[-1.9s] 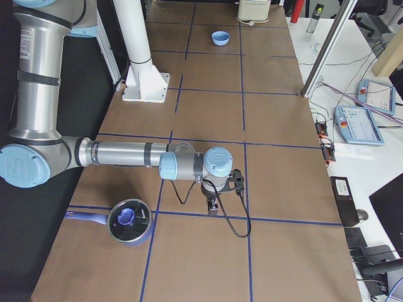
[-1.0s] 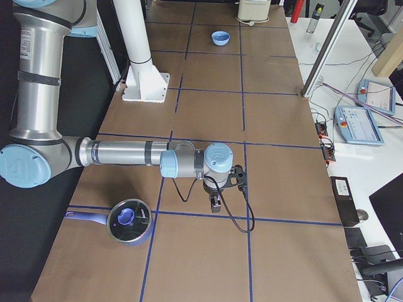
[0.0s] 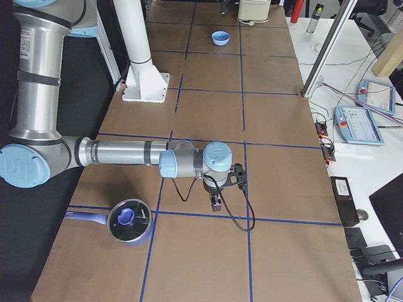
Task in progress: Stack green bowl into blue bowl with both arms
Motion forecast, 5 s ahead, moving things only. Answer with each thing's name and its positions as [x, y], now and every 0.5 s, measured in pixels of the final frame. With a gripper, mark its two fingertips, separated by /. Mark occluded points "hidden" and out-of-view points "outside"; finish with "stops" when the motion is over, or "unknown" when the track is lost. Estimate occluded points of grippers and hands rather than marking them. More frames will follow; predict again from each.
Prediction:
blue bowl: [220, 38] [220, 38] [221, 39] [222, 43] [225, 56] [219, 78] [216, 84] stops
robot's left gripper: [222, 21]/[220, 26] [218, 31]/[218, 36] [219, 37]/[219, 39] [222, 40]/[222, 40] [221, 53]/[221, 53] [214, 78]/[214, 78] [211, 82]/[211, 82] [211, 76]/[212, 82] [220, 49]/[218, 57] [233, 15]/[229, 21] outside
robot's right gripper: [210, 186]/[214, 207] [210, 186]/[214, 207] [210, 187]/[214, 208] [210, 187]/[214, 208] [210, 187]/[214, 208] [210, 186]/[214, 208] [210, 187]/[214, 208] [211, 187]/[215, 208] [213, 185]/[216, 206] [218, 174]/[221, 195] [219, 157]/[221, 177]

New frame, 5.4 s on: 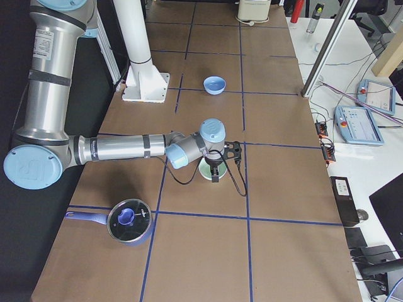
green bowl: [212, 168] [214, 164] [216, 160] [219, 148] [226, 112] [227, 86] [215, 79] [214, 80] [214, 81] [214, 83] hidden
robot's right gripper: [214, 161]/[216, 179] [214, 170]/[214, 186] [215, 175]/[215, 182] [219, 164]/[219, 165] [230, 125]/[230, 126] [222, 88]/[222, 89] [211, 86]/[211, 86] [211, 90]/[211, 91] [211, 90]/[210, 92] [219, 83]/[216, 92] [232, 100]/[232, 113]

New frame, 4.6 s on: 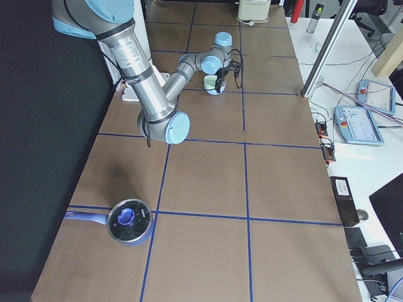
robot's right gripper: [221, 83]/[218, 93] [232, 105]/[233, 118] [218, 151]/[222, 168] [195, 182]/[195, 203] [193, 189]/[194, 210] stops

